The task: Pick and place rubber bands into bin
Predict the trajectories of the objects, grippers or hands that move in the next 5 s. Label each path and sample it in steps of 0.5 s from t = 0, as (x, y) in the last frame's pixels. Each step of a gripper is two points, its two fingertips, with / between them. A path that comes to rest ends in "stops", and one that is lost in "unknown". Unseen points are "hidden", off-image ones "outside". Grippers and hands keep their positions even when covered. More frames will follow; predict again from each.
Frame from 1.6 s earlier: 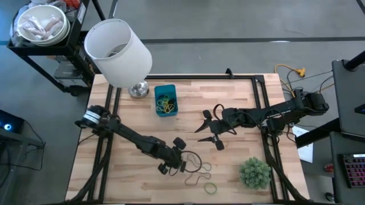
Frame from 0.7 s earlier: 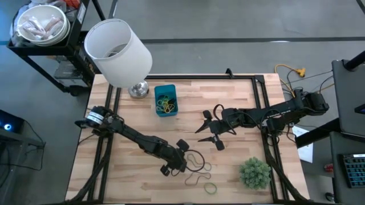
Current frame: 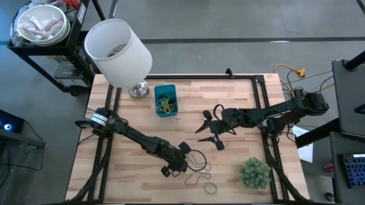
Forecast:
robot's left gripper: (186, 164)/(183, 167) (187, 166)/(186, 167) (186, 164)/(186, 164) (185, 156)/(185, 156) (186, 153)/(186, 153) (181, 150)/(181, 150) (173, 142)/(173, 142) (180, 159)/(180, 159) (185, 163)/(185, 163) stops

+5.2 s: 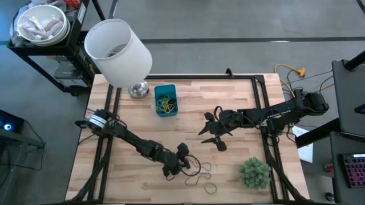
small thick black band: (186, 163) (186, 155) (185, 147) (180, 134) (171, 106) hidden hidden (172, 102) stops
robot's left gripper: (189, 162)/(186, 165) (189, 158)/(188, 160) (187, 152)/(187, 152) (179, 131)/(179, 131) (170, 105)/(170, 105) (170, 100)/(170, 100) (169, 99)/(170, 102) (166, 103)/(168, 107) (169, 129)/(169, 133) (167, 135)/(167, 139) (167, 135)/(167, 140)
robot's right gripper: (201, 142)/(198, 135) (201, 142)/(198, 135) (201, 142)/(198, 135) (201, 142)/(198, 135) (201, 142)/(198, 135) (201, 142)/(199, 136) (201, 142)/(199, 136) (203, 144)/(201, 137) (205, 158)/(203, 153) (203, 166)/(201, 159) (199, 167)/(198, 161)

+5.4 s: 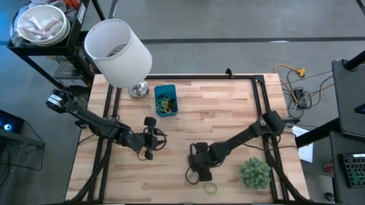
long gray rubber band: hidden (199, 163) (199, 163) (197, 161) (193, 155) (189, 144) (181, 127) (170, 109) (168, 104) stops
robot's left gripper: (167, 135)/(167, 140) (167, 135)/(167, 140) (167, 135)/(167, 140) (167, 135)/(167, 140) (167, 135)/(167, 139) (163, 133)/(163, 137) (152, 138)/(152, 142) (151, 141)/(151, 145) stops
robot's right gripper: (199, 168)/(199, 161) (201, 166)/(201, 160) (202, 166)/(202, 163) (201, 162)/(201, 162) (198, 152)/(198, 152) (193, 140)/(193, 140) (183, 126)/(183, 126) (173, 109)/(173, 109) (170, 97)/(170, 97) (168, 96)/(168, 96) (167, 98)/(167, 97)

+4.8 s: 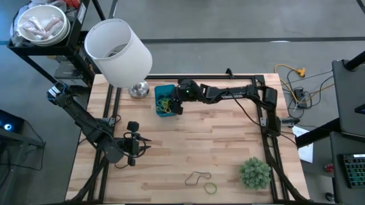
robot's right gripper: (168, 96)/(168, 96) (167, 101)/(168, 97) (179, 116)/(179, 111) (199, 146)/(198, 143) (209, 168)/(208, 165) (208, 174)/(207, 172) (208, 174)/(207, 172) (207, 175)/(207, 173) (208, 174)/(208, 172) (207, 172)/(207, 172) (199, 165)/(199, 165)

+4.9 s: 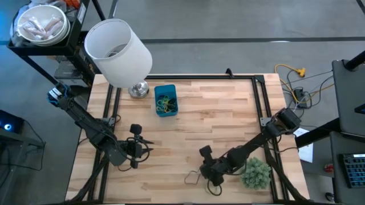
long dark rubber band: (195, 177) (192, 165) (187, 151) (179, 133) (168, 108) (168, 102) (168, 98) (167, 100) (167, 102) stops
robot's right gripper: (201, 166)/(201, 166) (192, 158)/(192, 158) (186, 146)/(186, 146) (179, 127)/(179, 127) (172, 106)/(172, 106) (169, 92)/(169, 92) (168, 89)/(168, 89) (166, 89)/(166, 89) (167, 93)/(168, 91) (175, 108)/(175, 103) (194, 138)/(193, 134)

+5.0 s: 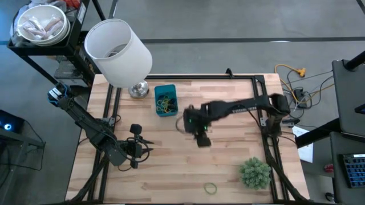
green rubber band: (210, 188) (210, 188) (210, 188) (210, 188) (210, 188) (210, 188) hidden hidden hidden (190, 162) (179, 134)
robot's right gripper: (194, 138)/(193, 134) (208, 165)/(206, 162) (209, 181)/(207, 178) (208, 185)/(206, 182) (207, 185)/(206, 182) (207, 186)/(206, 183) (207, 185)/(207, 185) (202, 183)/(202, 183) (198, 174)/(198, 174) (189, 160)/(189, 160) (179, 133)/(179, 133)

